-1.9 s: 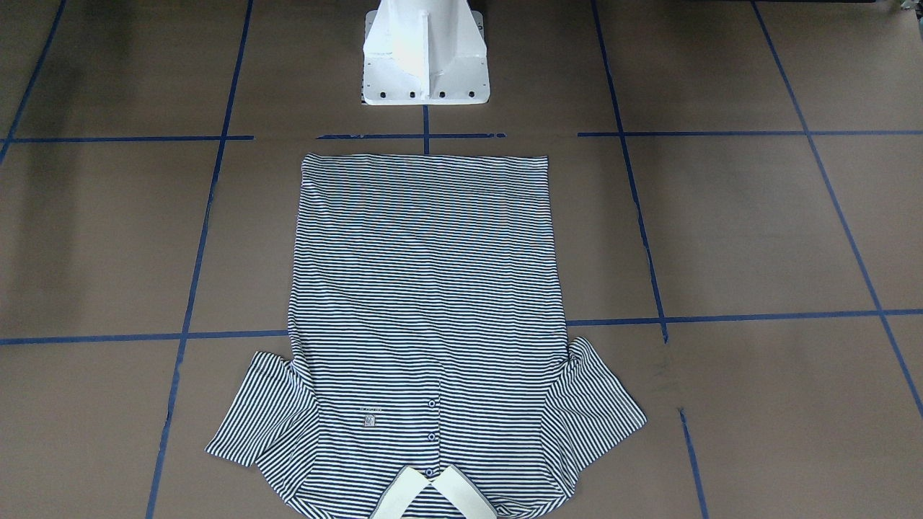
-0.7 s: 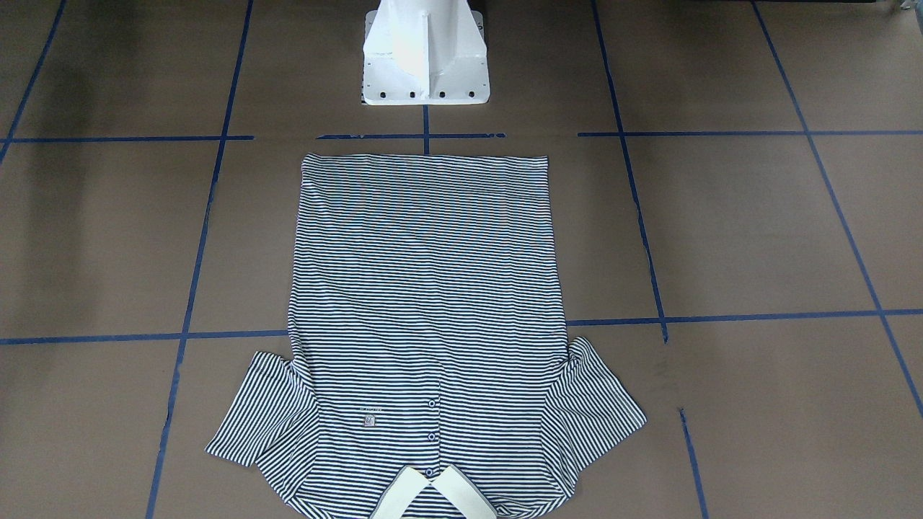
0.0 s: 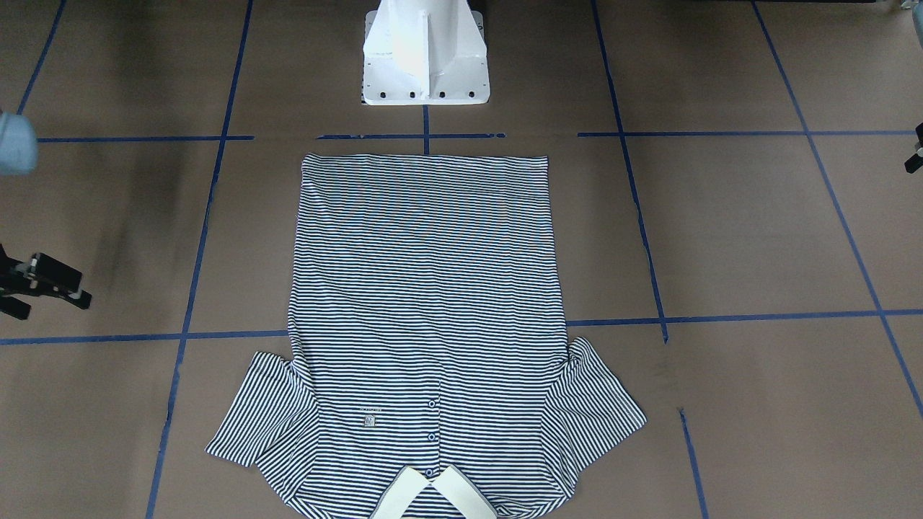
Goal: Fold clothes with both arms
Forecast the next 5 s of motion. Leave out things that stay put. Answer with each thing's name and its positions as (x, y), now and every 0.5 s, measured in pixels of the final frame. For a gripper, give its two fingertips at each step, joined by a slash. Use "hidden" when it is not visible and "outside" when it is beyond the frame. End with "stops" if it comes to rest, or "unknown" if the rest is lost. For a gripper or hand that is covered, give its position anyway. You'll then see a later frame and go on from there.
robot's left gripper: outside/(911, 174) outside/(908, 171) outside/(907, 174) outside/(907, 174) outside/(907, 173) outside/(907, 171) outside/(906, 171) outside/(906, 172) outside/(908, 178) outside/(876, 218) (871, 306)/(817, 286)
robot's right gripper: (85, 302)/(29, 313) (193, 400)/(139, 400) (214, 450)/(168, 444) (234, 444)/(194, 439) (225, 445)/(217, 444) (245, 420)/(245, 420) (316, 386)/(316, 386) (340, 422)/(340, 422) (351, 437)/(331, 434) (332, 414)/(273, 413) (280, 345)/(222, 348)

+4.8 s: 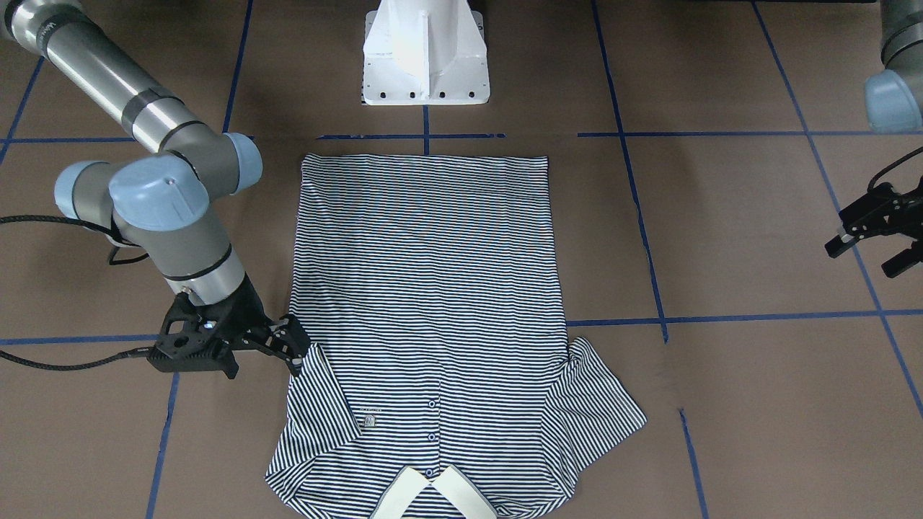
robot's left gripper: (886, 275)/(832, 256) (793, 370)/(736, 357) (706, 422)/(650, 410) (678, 435)/(631, 427) (664, 435)/(630, 429) (653, 430)/(623, 424) (632, 426)/(631, 425) (593, 416)/(592, 416) (530, 410)/(529, 410) (542, 441)/(541, 441) (541, 443)/(537, 442)
robot's right gripper: (298, 374)/(239, 376) (248, 303)/(191, 307) (250, 280)/(194, 288) (257, 284)/(201, 294) stops

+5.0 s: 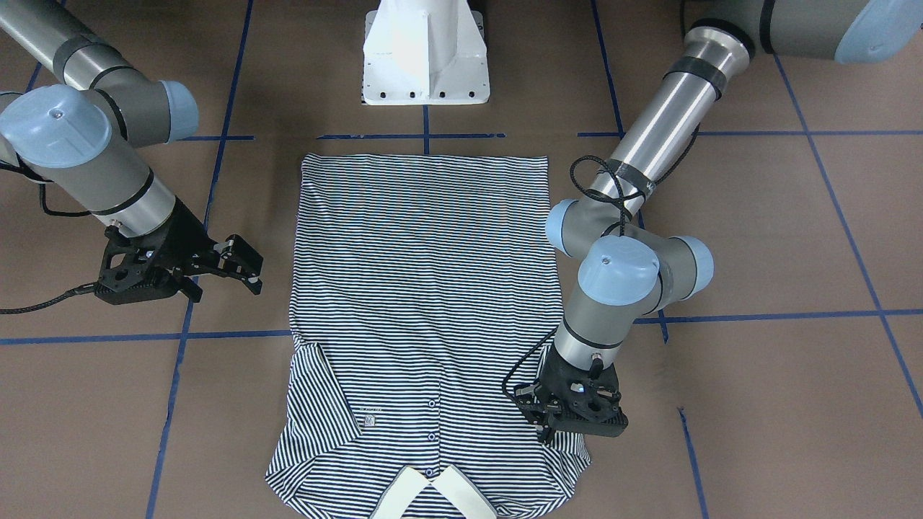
robot's left gripper: (542, 443)/(539, 443) (545, 426)/(511, 419) (550, 350)/(515, 340) (578, 323)/(536, 312) (580, 321)/(539, 312) (583, 321)/(543, 312) (585, 320)/(545, 312) (590, 314)/(550, 306) (574, 233)/(533, 221) (562, 174)/(523, 172) (557, 170)/(526, 171)
robot's right gripper: (258, 290)/(204, 297) (273, 275)/(219, 282) (359, 212)/(315, 209) (345, 173)/(311, 163) (325, 161)/(299, 149) (320, 160)/(303, 152) (310, 161)/(303, 158) (305, 158)/(305, 158) (303, 147)/(302, 147) stops

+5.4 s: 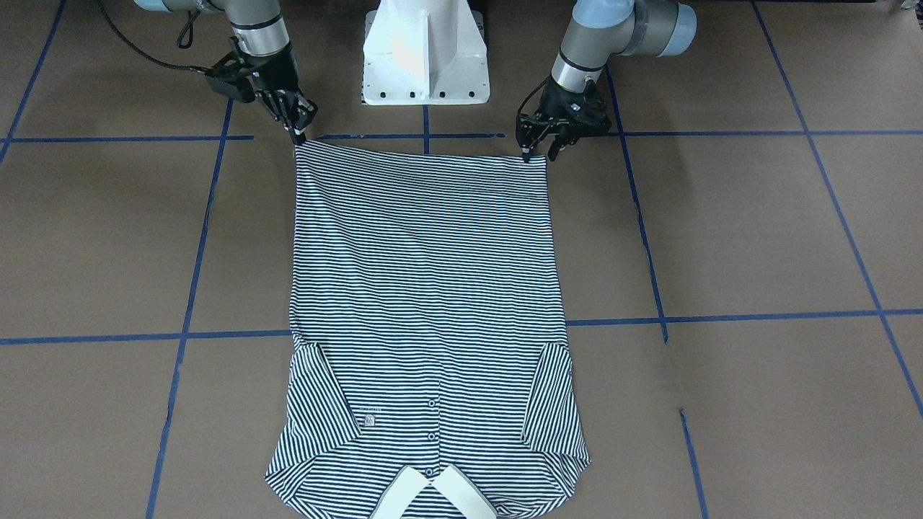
striped polo shirt: (427, 343) (424, 321) (421, 299) (421, 293) (424, 303) (428, 314) (431, 325) stops
robot's left gripper: (549, 163)/(523, 164) (535, 161)/(534, 161) (522, 125)/(522, 125) (510, 58)/(509, 58) (516, 122)/(516, 122) (556, 248)/(555, 248) (585, 315)/(584, 315) (580, 340)/(579, 340) (580, 348)/(579, 348) (580, 342)/(576, 343) (588, 325)/(580, 326)
robot's right gripper: (301, 143)/(301, 143) (301, 143)/(301, 143) (298, 129)/(298, 128) (290, 83)/(289, 82) (295, 153)/(294, 153) (297, 287)/(296, 286) (280, 370)/(280, 370) (290, 398)/(289, 398) (302, 396)/(292, 391) (302, 358)/(284, 351) (315, 282)/(289, 272)

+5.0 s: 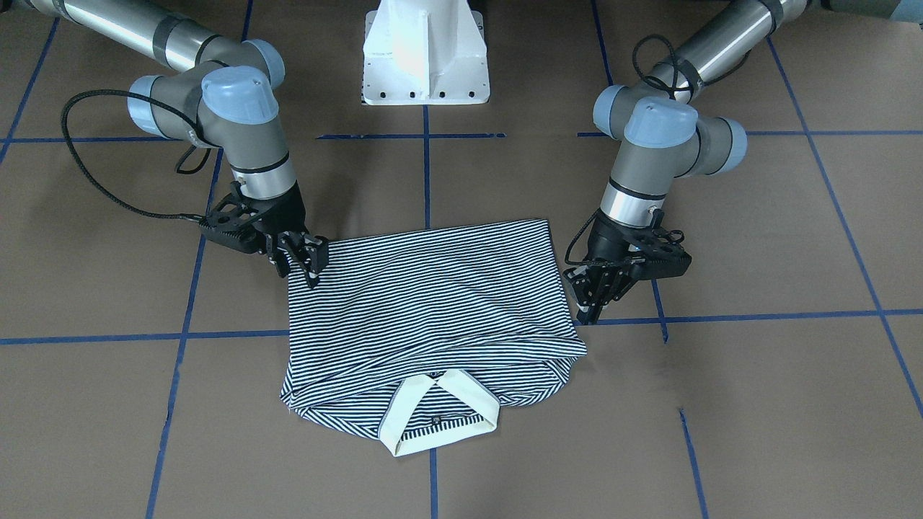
striped polo shirt: (431, 327) (431, 327) (431, 327) (431, 327) (412, 305) (384, 273) (370, 251) (359, 233) (355, 225) stops
robot's left gripper: (588, 326)/(580, 327) (587, 323)/(579, 324) (586, 321)/(578, 322) (589, 322)/(581, 323) (589, 321)/(581, 323) (588, 321)/(580, 322) (584, 305)/(574, 306) (540, 252)/(529, 251) (496, 192)/(481, 193) (505, 191)/(488, 195) (509, 196)/(492, 200)
robot's right gripper: (314, 285)/(287, 275) (303, 265)/(277, 254) (302, 256)/(279, 246) (303, 254)/(286, 247) (292, 245)/(291, 245) (273, 174)/(272, 174) (285, 81)/(283, 80) (282, 102)/(257, 93) (254, 164)/(220, 147) (259, 175)/(226, 160) (262, 179)/(228, 163)

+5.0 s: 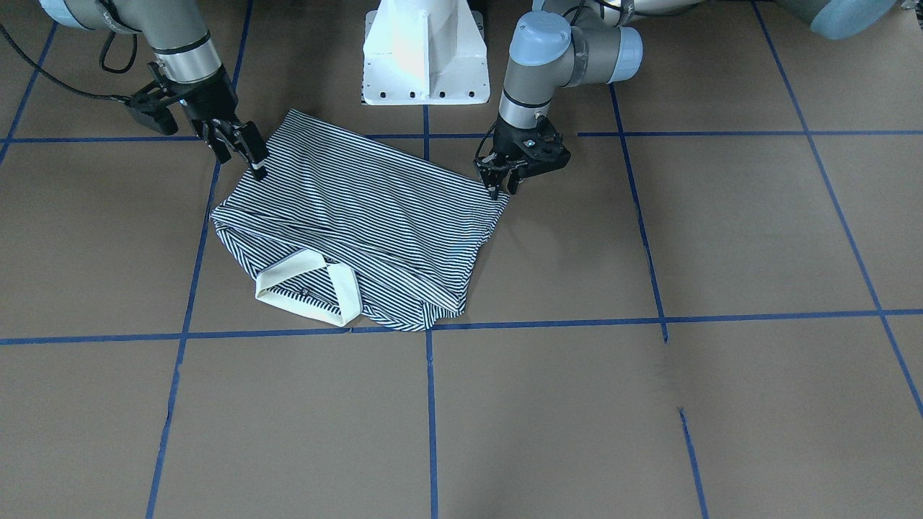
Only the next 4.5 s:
striped polo shirt: (355, 225) (355, 225) (359, 226) (371, 228) (406, 256) (451, 295) (475, 316) (479, 320) stops
robot's left gripper: (509, 196)/(491, 200) (510, 198)/(497, 202) (510, 205)/(510, 205) (526, 218)/(526, 218) (564, 274)/(563, 274) (576, 392)/(576, 392) (607, 457)/(604, 457) (627, 440)/(613, 442) (642, 418)/(628, 420) (649, 408)/(635, 409)
robot's right gripper: (262, 179)/(228, 163) (261, 180)/(228, 164) (261, 181)/(228, 165) (262, 180)/(229, 164) (261, 182)/(228, 166) (256, 185)/(224, 169) (254, 187)/(222, 171) (315, 195)/(281, 183) (397, 193)/(350, 189) (423, 185)/(374, 195)

